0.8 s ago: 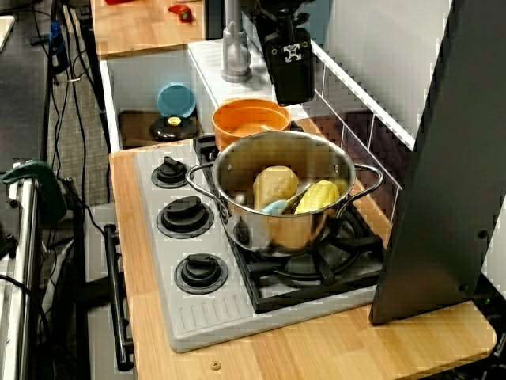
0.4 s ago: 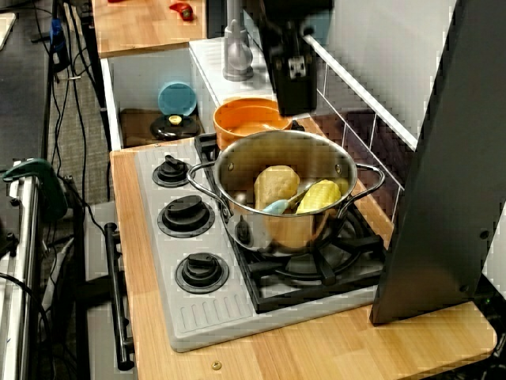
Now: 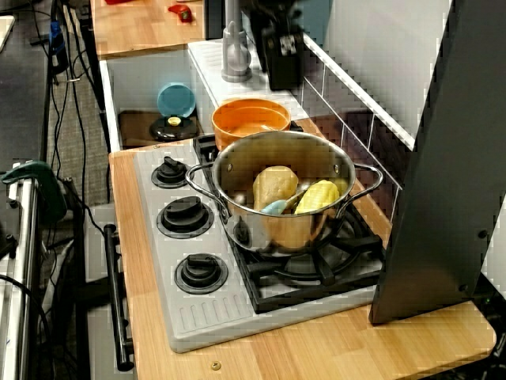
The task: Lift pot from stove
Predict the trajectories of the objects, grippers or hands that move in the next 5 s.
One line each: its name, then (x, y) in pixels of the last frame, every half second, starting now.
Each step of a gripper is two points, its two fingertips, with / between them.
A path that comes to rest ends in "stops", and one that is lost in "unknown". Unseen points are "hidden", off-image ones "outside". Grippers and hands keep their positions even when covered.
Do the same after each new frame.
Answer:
black robot gripper: (285, 88)/(270, 70) (251, 78)/(238, 63) (231, 80)/(216, 66) (223, 85)/(200, 72) (211, 80)/(177, 71) (205, 82)/(163, 78) (212, 85)/(165, 89) (228, 85)/(181, 88) (241, 84)/(196, 87) (250, 93)/(205, 97) (252, 113)/(207, 115)

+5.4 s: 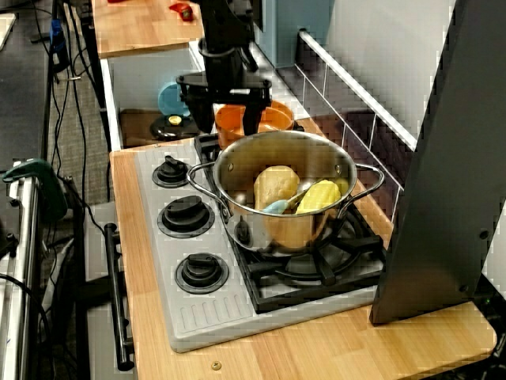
orange plastic pot: (252, 127) (257, 129) (268, 131) (281, 112) (291, 82) (291, 66) (290, 59) (290, 52) (289, 47) stops
steel pot with two handles: (284, 192) (284, 192) (283, 202) (282, 207) stops
black robot gripper: (250, 134)/(206, 132) (247, 148)/(210, 148) (242, 140)/(224, 145) (249, 115)/(238, 122) (257, 86)/(245, 92) (255, 73)/(243, 78) (253, 68)/(242, 72) (252, 62)/(241, 66) (251, 58)/(240, 61) stops

